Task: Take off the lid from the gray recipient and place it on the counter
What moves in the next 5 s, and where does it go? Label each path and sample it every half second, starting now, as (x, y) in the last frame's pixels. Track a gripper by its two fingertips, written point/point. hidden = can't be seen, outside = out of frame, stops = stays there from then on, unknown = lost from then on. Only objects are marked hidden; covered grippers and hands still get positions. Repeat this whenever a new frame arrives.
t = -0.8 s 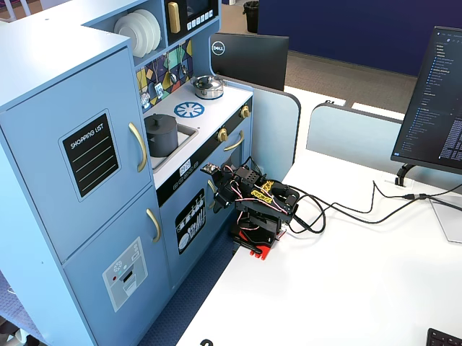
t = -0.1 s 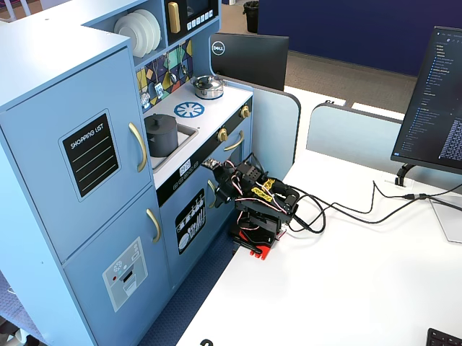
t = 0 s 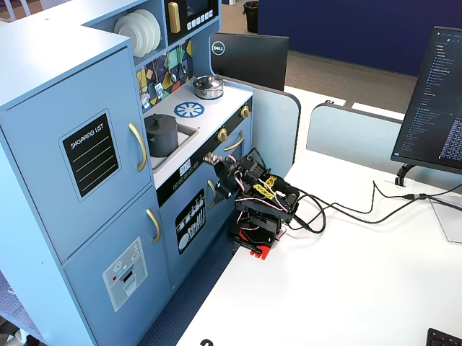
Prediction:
gray round lid: (160, 123) (160, 123) (160, 123) (160, 123) (160, 123) (160, 123) (171, 111) (185, 97) (197, 105) (204, 115) (203, 119)
black robot gripper: (214, 205)/(215, 203) (191, 161)/(192, 159) (169, 124)/(170, 122) (160, 126)/(167, 120) (152, 125)/(163, 117) (151, 123)/(157, 118) (164, 111)/(169, 107) (180, 97)/(184, 94) (192, 104)/(196, 101) (198, 115)/(203, 112) (197, 119)/(203, 116)

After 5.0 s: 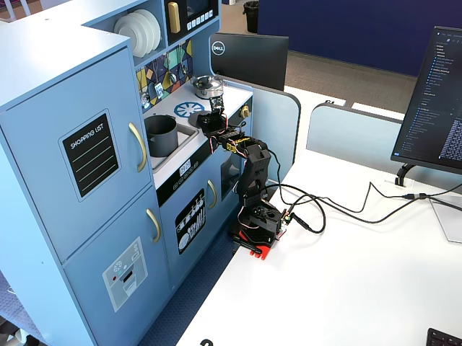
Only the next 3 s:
black robot gripper: (197, 119)/(203, 116) (191, 121)/(204, 115) (193, 115)/(209, 114) (206, 160)/(214, 158) (212, 197)/(215, 194) (211, 211)/(213, 209) (214, 213)/(216, 210)

